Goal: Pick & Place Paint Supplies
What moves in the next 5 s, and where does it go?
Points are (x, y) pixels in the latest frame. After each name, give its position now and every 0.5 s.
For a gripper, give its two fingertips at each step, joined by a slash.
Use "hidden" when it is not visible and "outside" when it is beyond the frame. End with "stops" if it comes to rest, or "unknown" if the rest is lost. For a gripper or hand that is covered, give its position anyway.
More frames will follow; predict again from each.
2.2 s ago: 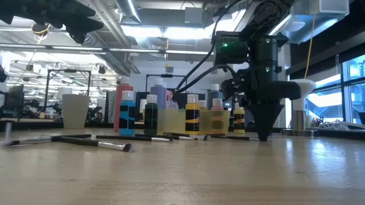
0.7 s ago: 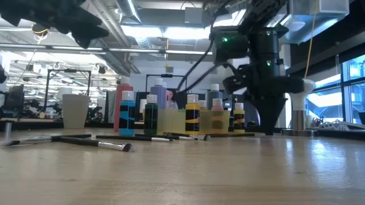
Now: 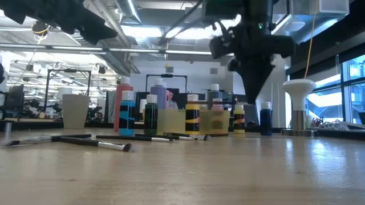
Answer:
black-handled brush: (226, 103) (202, 78) (177, 53) (157, 32) (152, 27) (152, 26) (152, 26) (152, 26) (151, 27) (150, 29) (143, 22)
robot's left gripper: (116, 34)/(104, 23) (127, 23)/(116, 30) (135, 3)/(130, 29) (142, 14)/(138, 39) (149, 7)/(147, 31) (152, 9)/(150, 33) (152, 11)/(150, 31) (153, 16)/(151, 31) (152, 22)/(151, 31) (150, 31)/(149, 32) (145, 27)/(145, 27)
robot's right gripper: (250, 104)/(250, 104) (227, 79)/(227, 79) (201, 66)/(201, 66) (177, 42)/(177, 42) (173, 38)/(173, 38) (172, 37)/(172, 37) (172, 37)/(172, 37) (172, 37)/(172, 37) (171, 36)/(171, 36) (169, 35)/(170, 35) (171, 31)/(176, 39)

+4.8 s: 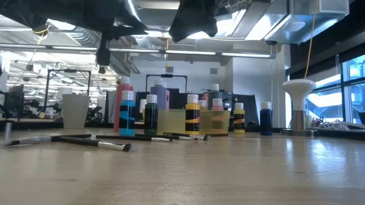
black-handled brush: (149, 29) (133, 11) (92, 2) hidden (74, 7) (76, 19) (75, 38) (78, 53) (85, 31) hidden hidden
robot's left gripper: (148, 32)/(148, 32) (127, 10)/(128, 10) outside outside outside (88, 25)/(88, 25) (83, 43)/(83, 43) (86, 60)/(87, 59) (97, 35)/(97, 34) (95, 10)/(94, 9) outside
robot's right gripper: (171, 36)/(174, 41) (175, 20)/(180, 30) (156, 5)/(162, 13) (149, 12)/(155, 20) (142, 25)/(148, 31) (142, 27)/(148, 33) (142, 30)/(148, 35) (139, 26)/(144, 31) outside/(125, 2) outside outside

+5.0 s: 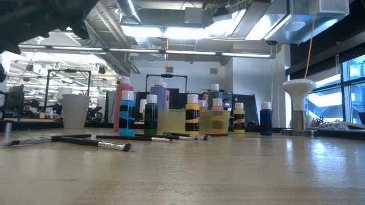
robot's left gripper: outside outside outside outside outside outside outside outside outside outside (130, 9)/(127, 5)

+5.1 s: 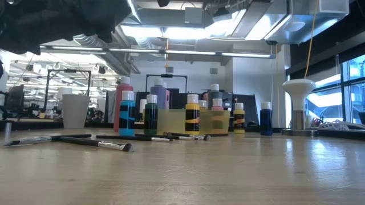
black-handled brush: (121, 14) (125, 31) (133, 32) (134, 33) (133, 33) (133, 33) (132, 33) (132, 33) (132, 34) (127, 36) (109, 37)
robot's left gripper: (130, 9)/(126, 4) (132, 19)/(128, 12) (121, 23)/(115, 17) (115, 7)/(112, 1) outside (134, 10)/(134, 5) (134, 10)/(134, 6) (134, 8)/(134, 7) (134, 8)/(134, 8) (133, 7)/(133, 7) (114, 23)/(114, 23)
robot's right gripper: outside (120, 2)/(121, 2) (126, 14)/(127, 15) (128, 17)/(129, 17) (127, 20)/(128, 20) (127, 21)/(128, 21) (127, 20)/(128, 21) (126, 20)/(127, 21) (125, 20)/(128, 22) (128, 23)/(139, 28) (127, 17)/(143, 21)

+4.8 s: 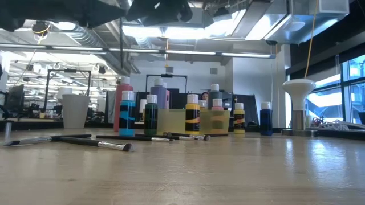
black-handled brush: (121, 37) (91, 36) (83, 56) (84, 69) (85, 74) (85, 76) (85, 79) (85, 80) (85, 82) (85, 82) (82, 92)
robot's left gripper: (126, 14)/(126, 13) (96, 20)/(97, 20) (88, 45)/(89, 46) (89, 61)/(90, 61) (89, 67)/(89, 67) (88, 69)/(89, 69) (90, 72)/(90, 72) (90, 74)/(90, 74) (89, 74)/(91, 74) (89, 75)/(93, 75) (89, 74)/(94, 75)
robot's right gripper: (129, 19)/(145, 24) (126, 14)/(142, 19) outside/(133, 0) outside outside outside outside outside outside outside outside/(136, 2)

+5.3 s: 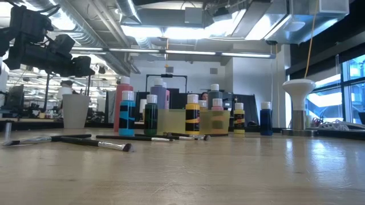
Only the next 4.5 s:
robot's left gripper: (89, 74)/(95, 74) (90, 71)/(97, 70) (100, 60)/(104, 58) (108, 52)/(109, 50) (114, 50)/(110, 47) (112, 45)/(105, 40) (112, 45)/(105, 41) stops
robot's right gripper: outside/(135, 2) outside/(140, 5) (131, 2)/(147, 4) outside/(141, 3) outside/(135, 2) (136, 4)/(149, 16) (191, 47)/(210, 54) (186, 60)/(202, 66) (169, 62)/(185, 69) (174, 66)/(189, 71)

